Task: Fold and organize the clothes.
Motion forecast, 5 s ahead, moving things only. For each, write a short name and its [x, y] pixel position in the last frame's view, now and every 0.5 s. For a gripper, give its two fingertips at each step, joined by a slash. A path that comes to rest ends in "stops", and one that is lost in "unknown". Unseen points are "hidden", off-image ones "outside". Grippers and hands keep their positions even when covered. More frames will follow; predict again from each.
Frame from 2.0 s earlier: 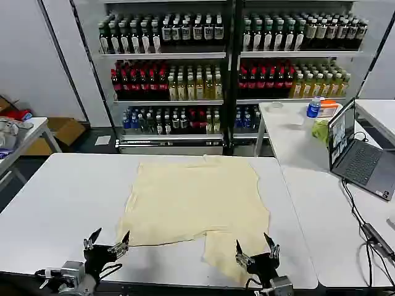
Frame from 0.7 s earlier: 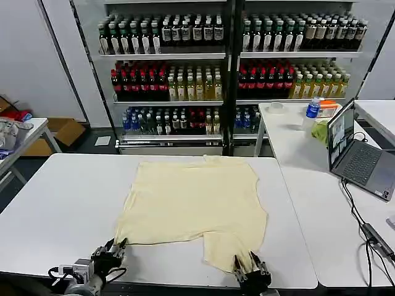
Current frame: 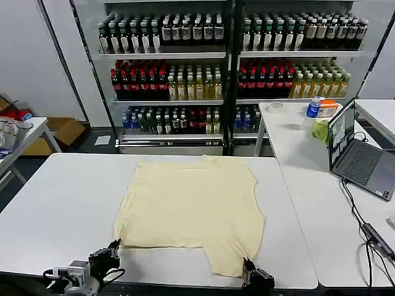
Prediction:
pale yellow T-shirt: [195, 209] [193, 207] [191, 199] [191, 196] [191, 197] [191, 197] [191, 197] [191, 197] [192, 197] [193, 198] [196, 211]
robot's left gripper: [119, 241]/[119, 241] [109, 229]/[109, 229] [115, 224]/[115, 224] [123, 221]/[123, 222] [117, 217]/[138, 221] [116, 217]/[137, 220] [111, 222]/[132, 224] [124, 217]/[124, 217] [126, 216]/[126, 216] [126, 218]/[126, 218] [124, 227]/[124, 227]
robot's right gripper: [246, 253]/[246, 253] [255, 233]/[255, 233] [251, 216]/[251, 216] [248, 204]/[248, 204] [235, 211]/[255, 202] [238, 215]/[258, 208] [244, 225]/[265, 218] [252, 228]/[252, 228] [252, 230]/[252, 230] [254, 233]/[254, 233] [262, 247]/[262, 247]

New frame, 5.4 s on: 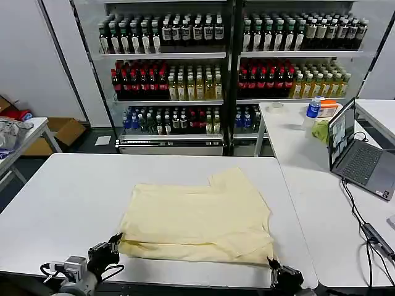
robot's left gripper: [121, 236]/[121, 236] [107, 237]/[130, 240] [97, 223]/[121, 225] [103, 207]/[124, 209] [117, 194]/[137, 196] [129, 187]/[147, 188] [140, 185]/[144, 186] [143, 190]/[143, 190] [139, 188]/[140, 188] [135, 181]/[135, 181] [130, 184]/[130, 184]
robot's right gripper: [267, 263]/[268, 262] [261, 262]/[282, 249] [254, 224]/[277, 216] [244, 195]/[264, 190] [233, 183]/[251, 179] [228, 177]/[245, 173] [227, 179]/[243, 175] [234, 181]/[234, 181] [234, 178]/[234, 178] [236, 167]/[236, 167] [244, 170]/[244, 170]

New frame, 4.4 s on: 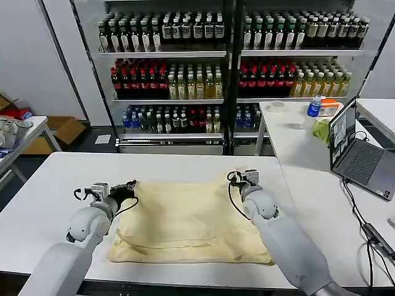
pale yellow T-shirt: [194, 221] [193, 219] [192, 227] [192, 236] [193, 236] [194, 237] [194, 237] [190, 237] [180, 237] [170, 237] [141, 234]
robot's left gripper: [136, 182]/[136, 182] [131, 182]/[132, 182] [127, 196]/[127, 196] [119, 214]/[132, 216] [114, 222]/[135, 224] [113, 228]/[134, 227] [118, 236]/[139, 233] [130, 235]/[130, 235] [132, 235]/[132, 235] [111, 227]/[111, 227] [65, 207]/[66, 207]
robot's right gripper: [235, 169]/[235, 169] [242, 168]/[242, 168] [250, 187]/[250, 187] [251, 207]/[255, 206] [242, 218]/[263, 212] [246, 219]/[268, 213] [248, 221]/[271, 214] [248, 220]/[271, 213] [246, 221]/[269, 214] [246, 218]/[268, 211] [245, 218]/[267, 211]

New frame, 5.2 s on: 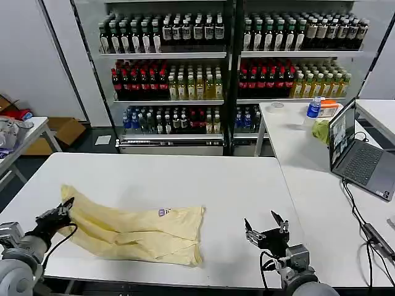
pale yellow T-shirt: [132, 232] [152, 232] [160, 234] [162, 236] [162, 236] [162, 236] [162, 236] [161, 236] [156, 236] [147, 235] [136, 234]
robot's left gripper: [75, 200]/[75, 200] [123, 201]/[123, 201] [157, 210]/[158, 210] [169, 216]/[187, 212] [166, 215]/[183, 210] [126, 222]/[144, 216] [120, 228]/[137, 221] [130, 230]/[143, 222] [138, 228]/[138, 228] [139, 228]/[139, 228] [100, 215]/[100, 215]

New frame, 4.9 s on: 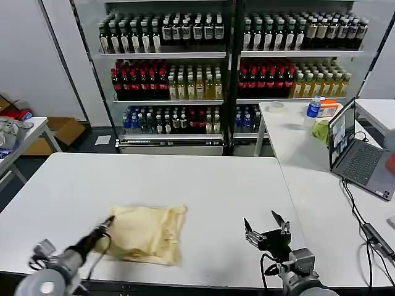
pale yellow T-shirt: [140, 234] [121, 231] [101, 227] [94, 223] [132, 219] [157, 217] [157, 217] [157, 217] [156, 217] [159, 213] [171, 206]
robot's left gripper: [116, 219]/[116, 219] [29, 184]/[30, 183] [71, 200]/[71, 200] [125, 212]/[125, 212] [166, 206]/[177, 208] [194, 205]/[213, 207] [150, 199]/[170, 197] [95, 210]/[119, 206] [81, 219]/[107, 213] [80, 221]/[106, 215] [83, 220]/[109, 215]
robot's right gripper: [243, 217]/[266, 211] [241, 215]/[264, 208] [244, 217]/[268, 210] [247, 215]/[270, 209] [250, 212]/[273, 206] [249, 208]/[272, 202] [239, 202]/[262, 197] [199, 200]/[219, 198] [179, 199]/[189, 200] [186, 200]/[186, 200] [199, 194]/[199, 194]

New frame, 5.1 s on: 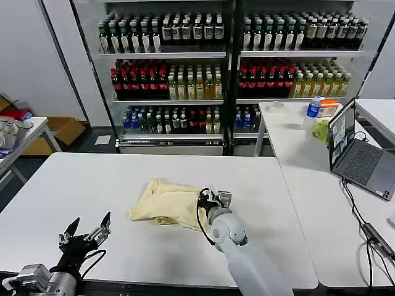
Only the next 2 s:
robot's left gripper: [84, 220]/[109, 215] [87, 217]/[112, 213] [91, 212]/[116, 209] [95, 210]/[119, 208] [97, 209]/[121, 208]
robot's right gripper: [200, 193]/[200, 193] [195, 188]/[213, 185] [213, 186]/[233, 182] [233, 190]/[256, 187] [239, 198]/[263, 194]

